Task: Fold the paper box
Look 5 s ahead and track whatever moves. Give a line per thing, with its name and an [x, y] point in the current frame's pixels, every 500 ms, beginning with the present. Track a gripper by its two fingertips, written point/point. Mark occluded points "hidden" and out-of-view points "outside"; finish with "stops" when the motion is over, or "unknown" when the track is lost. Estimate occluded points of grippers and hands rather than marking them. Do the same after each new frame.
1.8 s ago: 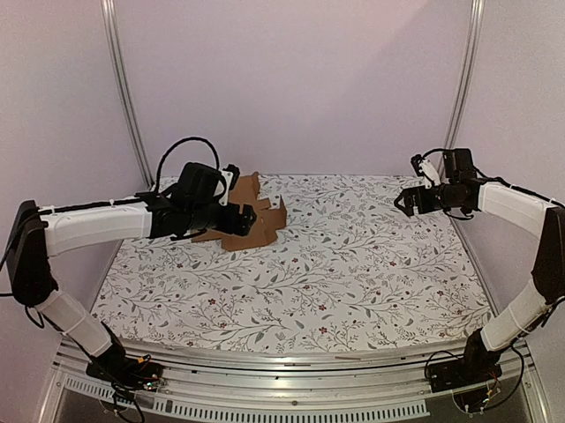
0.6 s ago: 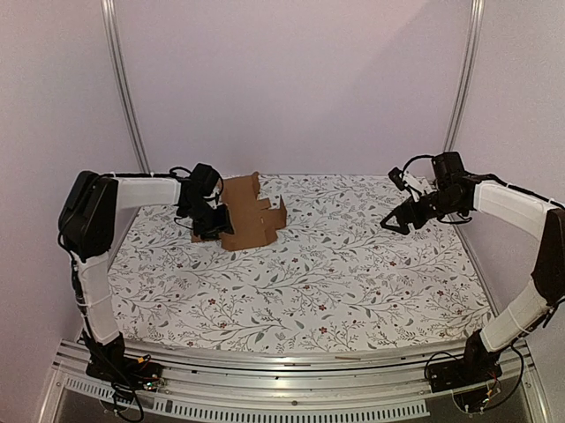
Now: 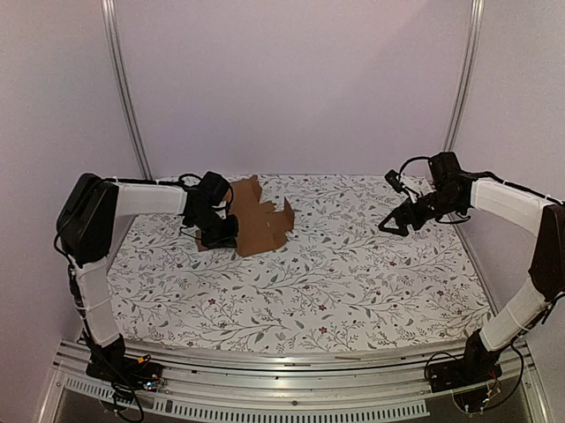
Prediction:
brown cardboard box blank: [250, 221] [276, 257] [287, 271] [287, 271] [286, 272] [285, 272] [283, 273] [285, 272] [288, 270] [288, 283] [289, 290]
robot's left gripper: [237, 246]/[237, 246] [256, 300]/[257, 300] [259, 255]/[276, 256] [259, 244]/[274, 245] [261, 251]/[274, 252] [268, 254]/[268, 254] [268, 255]/[268, 255] [273, 252]/[273, 252] [283, 250]/[283, 250] [291, 259]/[291, 259] [247, 238]/[264, 248]
robot's right gripper: [380, 227]/[393, 215] [373, 229]/[386, 217] [369, 234]/[380, 221] [370, 236]/[381, 223] [368, 239]/[378, 227] [365, 240]/[376, 228] stops

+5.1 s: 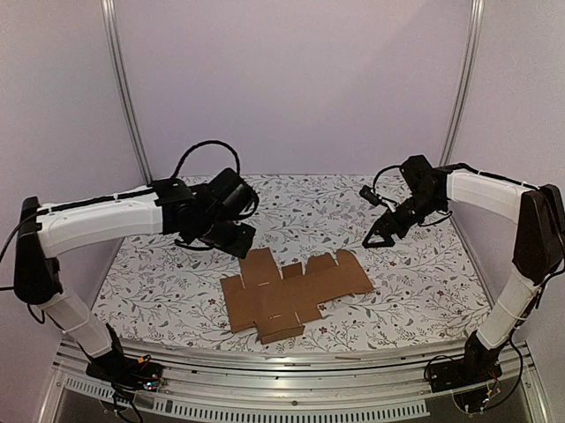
brown cardboard box blank: [290, 291] [290, 291] [292, 290] [297, 285] [300, 283] [299, 284] [307, 280] [306, 282] [306, 284] [306, 285] [311, 285]
robot's left gripper: [233, 240]/[252, 247] [218, 289]/[237, 285] [226, 285]/[244, 281] [265, 237]/[279, 236] [243, 235]/[258, 234] [210, 255]/[226, 253] [203, 258]/[220, 254] [220, 267]/[237, 263] [237, 267]/[250, 262] [238, 266]/[250, 260] [245, 263]/[251, 261]
robot's right gripper: [364, 245]/[374, 233] [358, 250]/[367, 237] [359, 262]/[371, 250] [362, 264]/[373, 251] [348, 268]/[350, 247] [345, 266]/[345, 258] [354, 275]/[354, 274] [345, 286]/[353, 283] stops

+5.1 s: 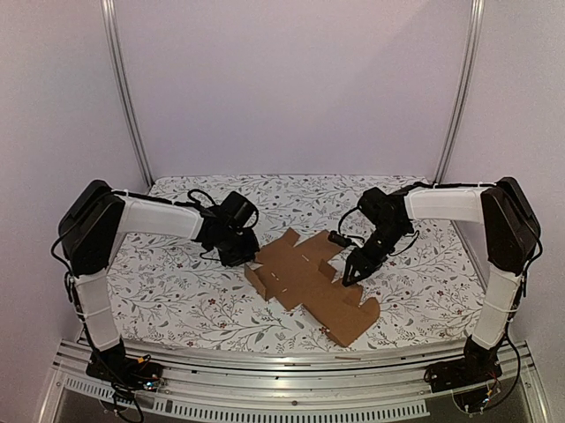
brown cardboard box blank: [313, 285] [317, 290] [322, 294] [325, 287] [323, 284] [328, 290] [319, 275] [317, 273] [314, 272] [313, 275] [313, 280]
robot's left gripper: [250, 258]/[253, 257] [271, 233]/[271, 233] [309, 237]/[309, 237] [310, 229]/[310, 229] [303, 224]/[311, 227] [243, 233]/[257, 235] [253, 262]/[264, 263] [263, 266]/[272, 266] [250, 277]/[258, 277] [271, 271]/[278, 271] [277, 275]/[283, 275]
robot's right gripper: [345, 284]/[351, 280] [356, 245]/[359, 233] [357, 226]/[355, 211] [345, 237]/[343, 227] [345, 234]/[345, 234] [343, 239]/[343, 239] [330, 224]/[330, 224] [328, 225]/[328, 224] [329, 221]/[329, 221] [329, 223]/[329, 222] [328, 230]/[328, 230]

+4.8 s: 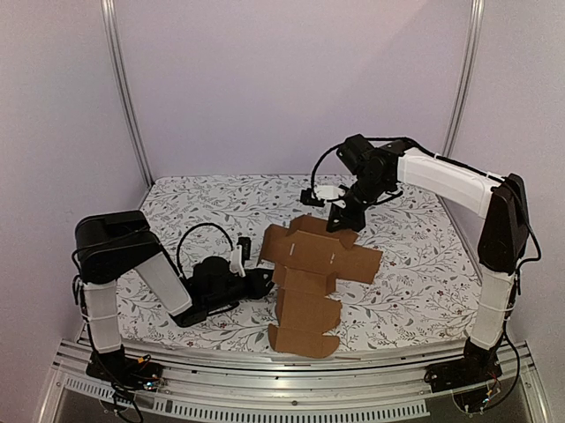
brown cardboard box blank: [313, 279] [313, 280] [314, 282] [315, 284] [313, 281] [310, 281] [316, 276] [324, 285] [330, 290] [333, 289] [333, 285]
robot's left gripper: [274, 274]/[280, 274] [280, 275]/[286, 275] [273, 278]/[282, 277] [282, 284]/[290, 284] [282, 281]/[289, 281] [278, 279]/[285, 280] [236, 275]/[247, 280] [222, 260]/[235, 262] [269, 264]/[277, 269] [282, 261]/[288, 267] [288, 256]/[294, 261]

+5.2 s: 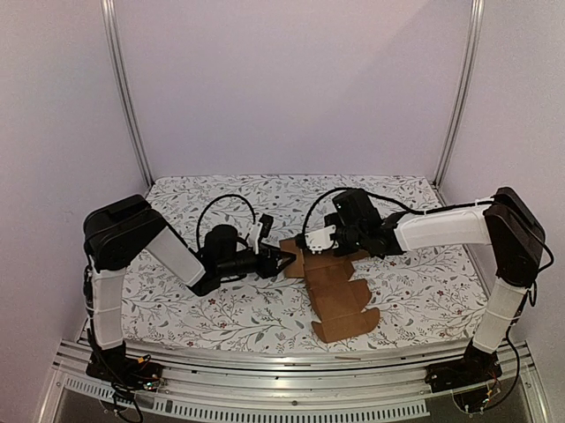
brown cardboard box blank: [332, 283] [335, 281] [333, 277] [331, 273] [333, 274] [331, 269] [328, 267] [323, 258] [321, 260] [321, 260] [322, 255]
robot's left gripper: [288, 254]/[295, 258] [302, 250]/[309, 254] [302, 246]/[313, 250] [300, 251]/[311, 256] [300, 252]/[310, 257] [301, 253]/[310, 258] [297, 249]/[306, 253] [289, 251]/[298, 255] [282, 260]/[289, 263] [276, 257]/[282, 259] [283, 249]/[289, 251]
robot's right gripper: [326, 231]/[326, 230] [330, 229]/[330, 228] [331, 222]/[331, 221] [332, 221]/[332, 220] [332, 228]/[332, 227] [330, 220]/[330, 219] [329, 221]/[329, 220] [327, 212]/[327, 211] [326, 216]/[326, 216] [327, 218]/[327, 218] [326, 211]/[326, 211]

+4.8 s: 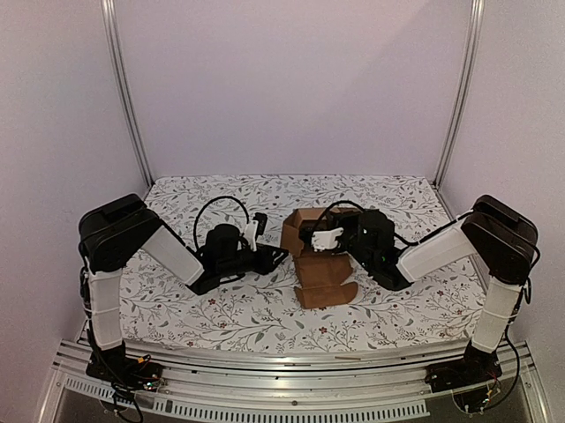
robot's left gripper: [280, 251]/[287, 253] [288, 254]/[294, 255] [280, 243]/[288, 246] [298, 245]/[306, 249] [303, 238]/[313, 243] [306, 238]/[314, 243] [304, 237]/[310, 240] [304, 236]/[311, 239] [304, 213]/[316, 217] [291, 237]/[303, 240] [289, 236]/[301, 240]
robot's right gripper: [327, 212]/[328, 212] [327, 216]/[327, 215] [329, 223]/[329, 222] [331, 224]/[331, 223] [334, 222]/[334, 221] [335, 231]/[336, 225] [334, 231]/[340, 215] [355, 200]/[363, 188] [370, 202]/[382, 196] [360, 211]/[372, 210] [358, 213]/[369, 215]

